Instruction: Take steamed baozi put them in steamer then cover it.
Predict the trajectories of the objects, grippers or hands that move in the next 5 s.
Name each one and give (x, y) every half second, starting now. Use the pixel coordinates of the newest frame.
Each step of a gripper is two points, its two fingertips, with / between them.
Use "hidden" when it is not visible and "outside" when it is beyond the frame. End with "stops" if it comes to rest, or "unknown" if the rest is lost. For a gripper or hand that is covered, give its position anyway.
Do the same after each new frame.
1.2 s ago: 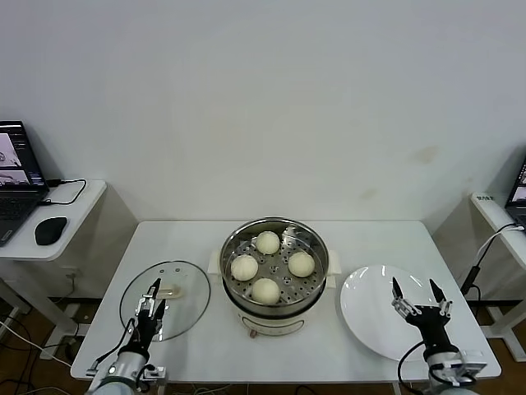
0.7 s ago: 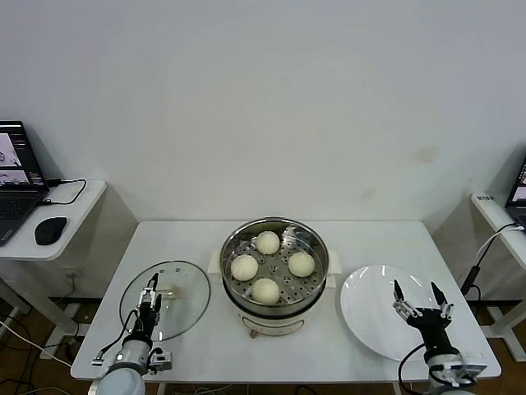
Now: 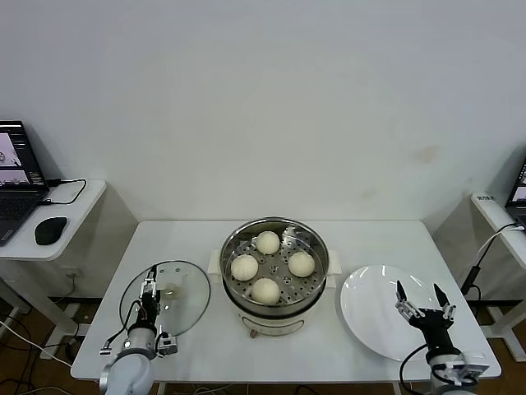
glass lid with cream handle: (165, 300) (165, 300) (165, 300) (158, 291) (150, 281) (142, 272) (173, 262) (204, 253) (230, 249) (247, 253) (265, 257)
robot's left gripper: (150, 257)/(154, 277) (150, 253)/(155, 272) (149, 256)/(154, 273) (150, 264)/(151, 269) (142, 262)/(142, 264) (128, 236)/(129, 238) (138, 215)/(140, 217) (176, 208)/(177, 210) (223, 207)/(224, 210) (262, 213)/(262, 215) (266, 216)/(266, 218)
robot's right gripper: (430, 274)/(396, 270) (430, 274)/(396, 270) (433, 276)/(398, 272) (440, 279)/(404, 275) (442, 276)/(406, 273) (437, 271)/(402, 268) (439, 267)/(403, 264) stops

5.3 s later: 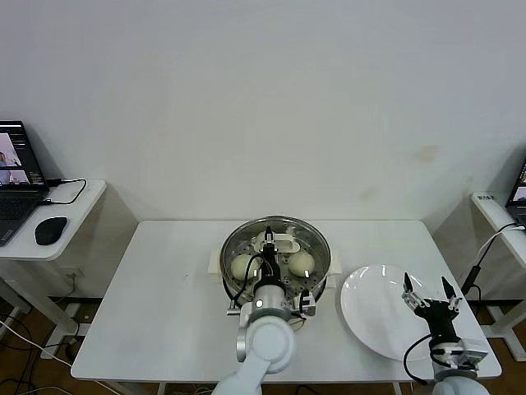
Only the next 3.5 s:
robot's left gripper: (265, 218)/(265, 221) (262, 221)/(262, 223) (264, 223)/(264, 225) (267, 223)/(267, 227) (268, 217)/(272, 236) (257, 218)/(265, 244) (196, 213)/(225, 236) (152, 268)/(188, 281)
robot's right gripper: (439, 267)/(403, 262) (438, 267)/(403, 262) (438, 267)/(403, 262) (438, 267)/(402, 262) (438, 268)/(402, 263) (438, 270)/(402, 265) (421, 277)/(386, 275) (410, 291)/(376, 290)

